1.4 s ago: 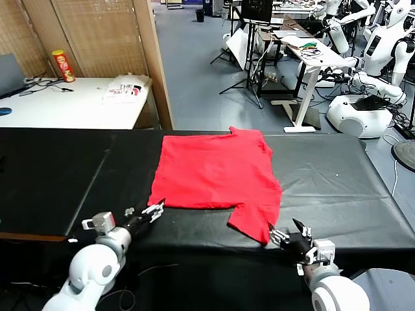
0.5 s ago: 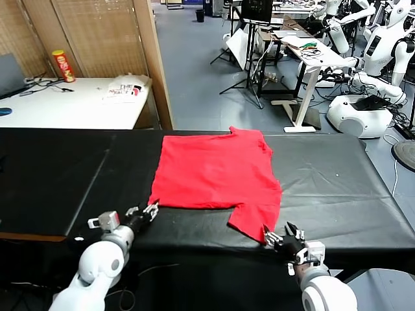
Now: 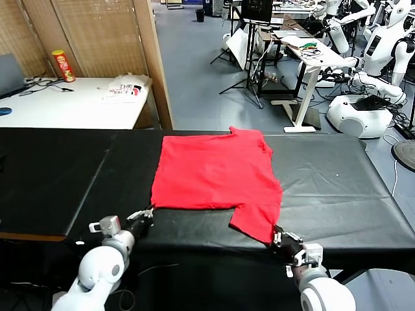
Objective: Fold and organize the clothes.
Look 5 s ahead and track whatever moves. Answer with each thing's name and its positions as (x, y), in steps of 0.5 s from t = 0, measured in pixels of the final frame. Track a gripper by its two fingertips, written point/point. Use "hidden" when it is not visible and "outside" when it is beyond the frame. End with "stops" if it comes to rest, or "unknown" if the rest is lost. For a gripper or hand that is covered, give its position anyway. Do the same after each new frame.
red t-shirt: (220, 178) (219, 176) (218, 174) (218, 173) (218, 172) (218, 172) (218, 177) (219, 182) (219, 190) (218, 198) (218, 198)
robot's left gripper: (155, 206)/(157, 206) (151, 210)/(153, 210) (147, 187)/(149, 186) (149, 180)/(150, 179) (145, 181)/(158, 180) (140, 189)/(162, 188) (150, 195)/(155, 195) (147, 199)/(149, 199) (143, 221)/(145, 221) (130, 231)/(150, 232) (127, 182)/(152, 182)
robot's right gripper: (278, 226)/(276, 226) (284, 217)/(281, 217) (283, 186)/(281, 186) (276, 177)/(274, 178) (287, 183)/(268, 186) (285, 196)/(267, 200) (277, 202)/(275, 203) (286, 209)/(284, 209) (287, 233)/(285, 234) (297, 227)/(272, 233) (296, 157)/(272, 160)

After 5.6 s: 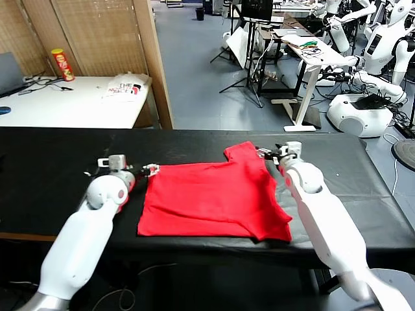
red t-shirt: (218, 198) (218, 198) (216, 198) (215, 198) (213, 198) (212, 205) (212, 211) stops
robot's left gripper: (141, 166)/(161, 165) (143, 169)/(162, 168) (154, 170)/(157, 169) (152, 165)/(154, 165) (147, 168)/(149, 168) (145, 179)/(147, 179) (142, 199)/(144, 199) (133, 203)/(155, 206) (136, 188)/(159, 188) (146, 191)/(161, 190) (152, 188)/(154, 188)
robot's right gripper: (272, 145)/(252, 147) (266, 153)/(248, 153) (255, 153)/(253, 153) (254, 146)/(253, 146) (269, 158)/(268, 158) (273, 184)/(271, 185) (273, 204)/(271, 204) (293, 188)/(270, 193) (283, 181)/(262, 184) (279, 186)/(259, 187) (271, 186)/(269, 186)

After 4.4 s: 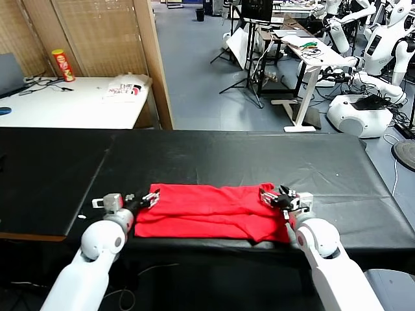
red t-shirt: (213, 212) (213, 211) (213, 211) (213, 210) (213, 210) (213, 209) (154, 203) (157, 203) (172, 204) stops
robot's left gripper: (143, 191)/(161, 190) (153, 190)/(155, 189) (146, 182)/(155, 183) (135, 191)/(157, 189) (141, 210)/(162, 209) (154, 209)/(157, 209) (97, 194)/(100, 195) (127, 188)/(130, 188) (180, 195)/(182, 195) (184, 196)/(187, 196) (179, 193)/(201, 191)
robot's right gripper: (280, 185)/(259, 187) (272, 186)/(269, 186) (277, 183)/(263, 184) (287, 180)/(264, 182) (287, 177)/(264, 180) (286, 177)/(262, 180) (285, 178)/(261, 181) (288, 181)/(264, 184) (291, 184)/(266, 186) (287, 185)/(263, 187) (266, 183)/(243, 189)

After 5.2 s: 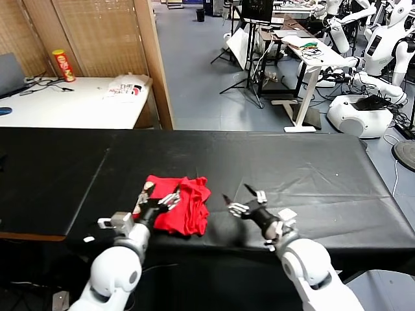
red t-shirt: (172, 205) (173, 205) (174, 205) (174, 205) (174, 205) (169, 204) (155, 204) (108, 193) (95, 190) (128, 199) (136, 203)
robot's left gripper: (161, 186)/(185, 185) (135, 194)/(160, 193) (133, 196)/(158, 195) (134, 194)/(154, 189) (139, 201)/(155, 193) (145, 197)/(151, 193) (134, 200)/(136, 199) (85, 179)/(88, 179) (94, 168)/(97, 168) (161, 184)/(173, 187) (153, 173)/(180, 179)
robot's right gripper: (241, 184)/(219, 194) (208, 182)/(188, 195) (219, 166)/(197, 175) (227, 169)/(205, 177) (232, 171)/(208, 180) (232, 173)/(208, 181) (236, 177)/(212, 184) (239, 176)/(215, 182) (237, 177)/(213, 184) (237, 181)/(213, 187) (194, 202)/(172, 207)

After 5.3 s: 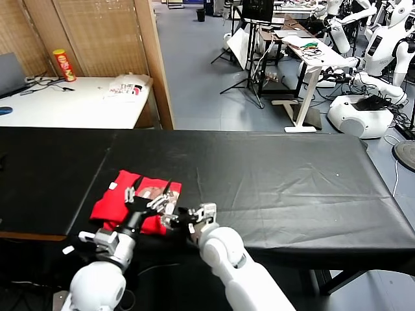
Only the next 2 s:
red t-shirt: (136, 203) (156, 199) (178, 198) (182, 198) (182, 198)
robot's left gripper: (148, 176)/(175, 181) (140, 177)/(168, 182) (137, 185)/(165, 189) (134, 198)/(161, 202) (130, 223)/(158, 228)
robot's right gripper: (179, 208)/(157, 212) (174, 204)/(171, 205) (225, 191)/(217, 194) (283, 182)/(257, 190) (307, 208)/(277, 214)

